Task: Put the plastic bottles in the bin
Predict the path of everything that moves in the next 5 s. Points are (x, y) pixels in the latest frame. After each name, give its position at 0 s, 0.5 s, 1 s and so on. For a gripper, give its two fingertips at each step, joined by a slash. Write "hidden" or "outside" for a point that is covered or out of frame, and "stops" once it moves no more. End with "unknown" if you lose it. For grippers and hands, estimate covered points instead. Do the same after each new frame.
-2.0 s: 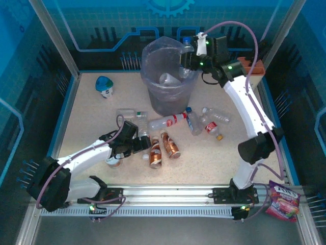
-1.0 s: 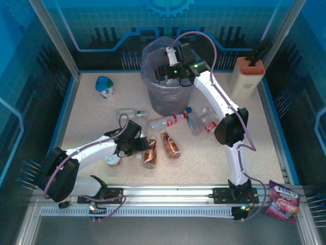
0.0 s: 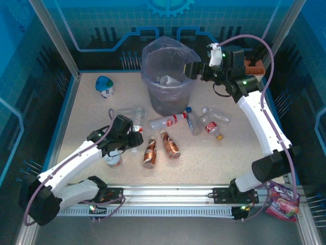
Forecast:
large clear bottle with red and white label: (137, 127) (133, 116) (138, 91) (152, 69) (162, 57) (167, 56) (171, 60) (172, 66) (175, 70) stops
robot's left gripper: (132, 143)/(140, 140) (128, 132)/(136, 130) (129, 105)/(138, 105) (145, 82)/(153, 84) (150, 72)/(158, 74) (156, 67)/(164, 68) (158, 74)/(168, 75) (159, 73)/(172, 75) (157, 68)/(171, 70) (140, 80)/(156, 82) (129, 122)/(144, 121)
robot's right gripper: (186, 68)/(201, 68) (195, 93)/(209, 96) (204, 114)/(218, 119) (204, 135)/(217, 141) (200, 146)/(213, 151) (201, 147)/(214, 153) (201, 147)/(214, 153) (201, 146)/(214, 152) (210, 134)/(225, 139) (213, 125)/(227, 128) (207, 126)/(220, 129)

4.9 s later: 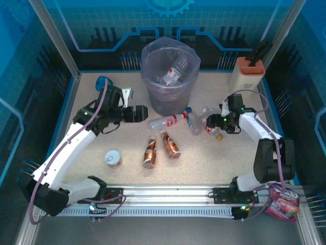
brown coffee bottle: (150, 153) (150, 153) (150, 153) (150, 153) (150, 153) (150, 153) (150, 153) (150, 152) (150, 149) (150, 146) (153, 145)
cola bottle with yellow cap: (210, 127) (210, 125) (214, 114) (217, 86) (195, 69) (170, 61) (163, 68) (155, 73) stops
clear bottle with white cap: (217, 115) (217, 115) (221, 112) (222, 111) (222, 111) (222, 111) hidden hidden hidden (222, 111) (222, 111)
robot's left gripper: (131, 113)/(146, 112) (130, 137)/(144, 133) (132, 140)/(145, 135) (134, 145)/(147, 140) (136, 155)/(149, 151) (138, 157)/(152, 153) (139, 157)/(153, 153) (138, 158)/(152, 154) (138, 158)/(151, 155) (139, 160)/(152, 157) (137, 157)/(151, 154)
robot's right gripper: (209, 125)/(222, 127) (205, 128)/(216, 130) (209, 120)/(219, 122) (213, 94)/(224, 95) (192, 74)/(203, 74) (167, 66)/(177, 65) (152, 65)/(165, 66) (151, 64)/(165, 65) (152, 67)/(164, 67) (170, 64)/(184, 65) (196, 85)/(209, 88)

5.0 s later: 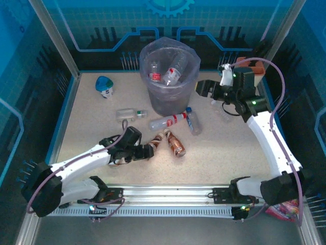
brown coffee bottle: (153, 145) (152, 147) (152, 144) (149, 116) (146, 87) (143, 65) hidden hidden hidden hidden (168, 64)
robot's left gripper: (137, 157)/(151, 154) (139, 150)/(154, 151) (143, 152)/(152, 153) (143, 149)/(152, 150) (139, 129)/(148, 131) (135, 76)/(145, 77) (153, 59)/(162, 60) (150, 65)/(166, 67) (157, 62)/(166, 63) (158, 67)/(169, 68) (157, 63)/(170, 63)
robot's right gripper: (197, 86)/(209, 88) (210, 107)/(222, 111) (211, 119)/(223, 125) (211, 118)/(222, 124) (211, 118)/(222, 124) (211, 123)/(223, 129) (211, 129)/(223, 135) (211, 130)/(222, 136) stops

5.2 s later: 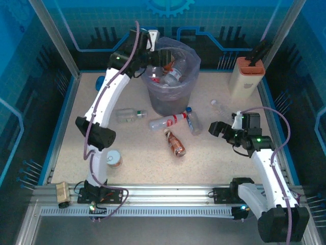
clear bottle with white cap: (222, 111) (222, 111) (222, 111) (222, 111) (223, 109) (225, 104) (230, 96) (209, 78) (179, 61) (160, 61) (160, 66)
robot's left gripper: (153, 56)/(168, 57) (139, 77)/(156, 79) (127, 120)/(142, 118) (126, 140)/(140, 135) (126, 141)/(140, 136) (128, 141)/(141, 136) (129, 140)/(143, 135) (130, 141)/(144, 136) stops
robot's right gripper: (210, 128)/(224, 135) (220, 114)/(238, 117) (216, 113)/(232, 110) (216, 116)/(228, 113) (217, 117)/(226, 115) (220, 111)/(228, 109) (225, 103)/(232, 102) (207, 88)/(214, 85) (170, 67)/(177, 63) (153, 69)/(168, 64) (158, 67)/(165, 64)

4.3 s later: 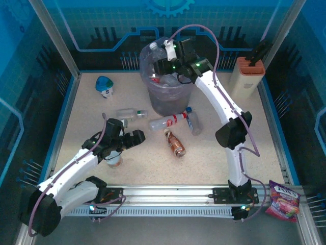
clear bottle with white cap: (160, 59) (160, 64) (160, 69) (160, 72) stops
clear bottle with green neck band: (131, 115) (131, 115) (131, 115) (131, 115) (131, 115) (131, 115) (131, 115) (131, 114) (130, 110) (119, 89) (117, 68)
robot's left gripper: (130, 143)/(143, 137) (130, 143)/(143, 137) (130, 144)/(143, 138) (127, 140)/(141, 134) (123, 129)/(136, 118) (126, 121)/(134, 105) (129, 124)/(134, 109) (130, 121)/(133, 110) (130, 118)/(133, 107) (115, 100)/(119, 89) (112, 66)/(119, 57)
robot's right gripper: (156, 67)/(167, 63) (157, 67)/(167, 63) (157, 71)/(164, 69) (160, 64)/(171, 60) (192, 78)/(206, 74) (203, 112)/(216, 110) (204, 124)/(216, 124) (204, 124)/(216, 124) (203, 126)/(216, 127) (202, 125)/(214, 126) (201, 127)/(213, 128)

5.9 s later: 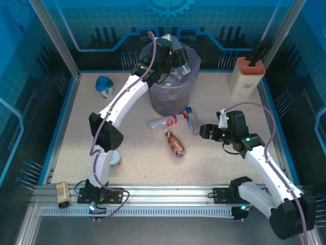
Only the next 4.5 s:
clear bottle with green neck band: (179, 55) (185, 66) (187, 67) stops
bottle with blue cap and blue label: (193, 121) (193, 121) (193, 121) (193, 121) (193, 121) (195, 120) (196, 118) (199, 107) (203, 89) (207, 75)
robot's left gripper: (173, 57)/(184, 54) (173, 63)/(188, 59) (177, 62)/(185, 60) (178, 65)/(186, 63) (166, 65)/(184, 62) (124, 100)/(141, 94) (126, 129)/(139, 121) (130, 130)/(143, 122) (134, 132)/(146, 124) (134, 134)/(146, 126)
robot's right gripper: (201, 130)/(213, 132) (201, 130)/(213, 132) (201, 130)/(213, 132) (201, 131)/(213, 133) (193, 129)/(206, 128) (192, 128)/(202, 128) (195, 126)/(202, 126) (202, 120)/(209, 120) (215, 106)/(222, 105) (204, 86)/(212, 84)

